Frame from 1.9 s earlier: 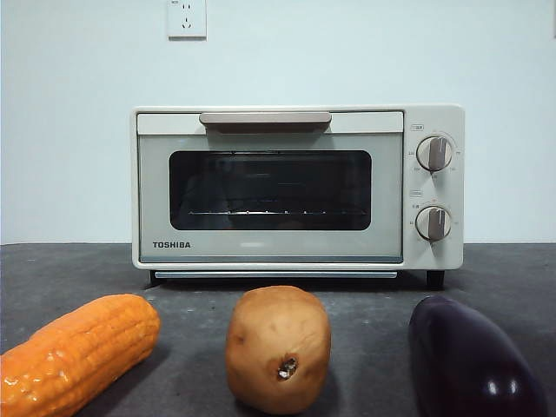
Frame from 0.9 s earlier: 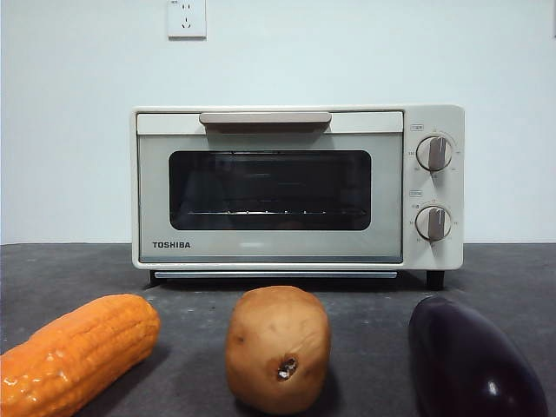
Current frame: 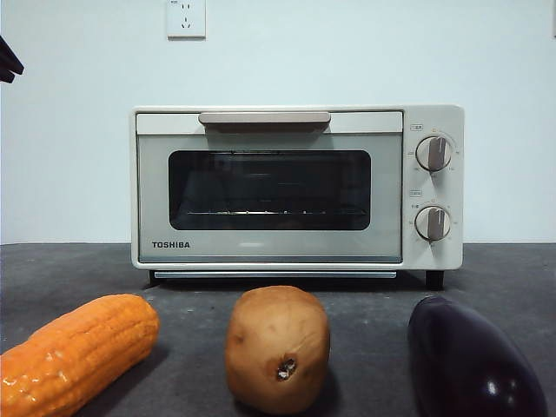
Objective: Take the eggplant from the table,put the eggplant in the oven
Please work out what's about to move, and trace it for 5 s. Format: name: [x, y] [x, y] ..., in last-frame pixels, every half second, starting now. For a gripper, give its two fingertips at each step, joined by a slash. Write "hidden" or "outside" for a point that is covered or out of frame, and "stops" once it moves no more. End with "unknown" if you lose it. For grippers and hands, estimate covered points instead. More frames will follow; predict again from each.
purple eggplant: [475, 367] [475, 367] [477, 368] [512, 291] [535, 147] [547, 57] [541, 47] [497, 53] [382, 106] [284, 164] [282, 187]
oven door with glass window: [270, 187] [270, 187] [270, 187] [270, 187] [270, 187] [270, 187] [267, 211] [263, 276] stops
left gripper: [22, 70]/[12, 79] [28, 65]/[7, 85] [30, 64]/[7, 86] [39, 72]/[31, 80] [164, 91]/[161, 95] [252, 106]/[249, 110] [239, 120]/[234, 124] [199, 45]/[191, 50] outside outside outside
right gripper: outside [467, 202]/[540, 227] [405, 311]/[496, 314] [463, 283]/[529, 278] outside outside outside [459, 28]/[487, 30] [327, 96]/[351, 89] [262, 174]/[271, 163] [262, 191]/[268, 177]

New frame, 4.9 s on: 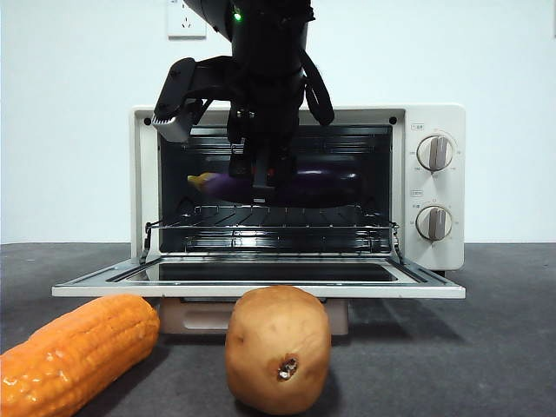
purple eggplant: [281, 186] [285, 198] [283, 199] [281, 200] [281, 200] [281, 200] [281, 188] stops
oven door with glass window: [263, 275] [263, 275] [263, 275] [263, 275] [263, 275] [263, 275] [264, 242] [269, 190] stops
left gripper: outside outside outside [36, 249]/[29, 255] [62, 307]/[55, 316] [87, 310]/[81, 320] [102, 257]/[100, 263] [137, 152]/[136, 155] [124, 82]/[122, 86] outside outside
right gripper: [262, 190]/[268, 177] [257, 196]/[270, 178] outside outside outside outside outside outside outside [465, 16]/[473, 23] [486, 21]/[492, 29]

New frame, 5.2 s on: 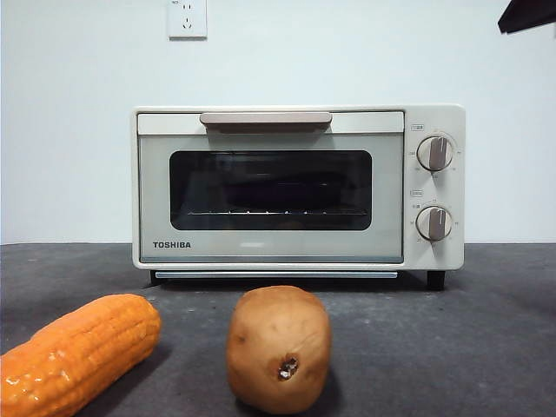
right gripper: [500, 24]/[504, 32] [498, 16]/[502, 24] [498, 14]/[502, 23] [498, 14]/[502, 23] [497, 13]/[501, 22] [498, 14]/[502, 22] [500, 14]/[504, 23] outside outside outside outside

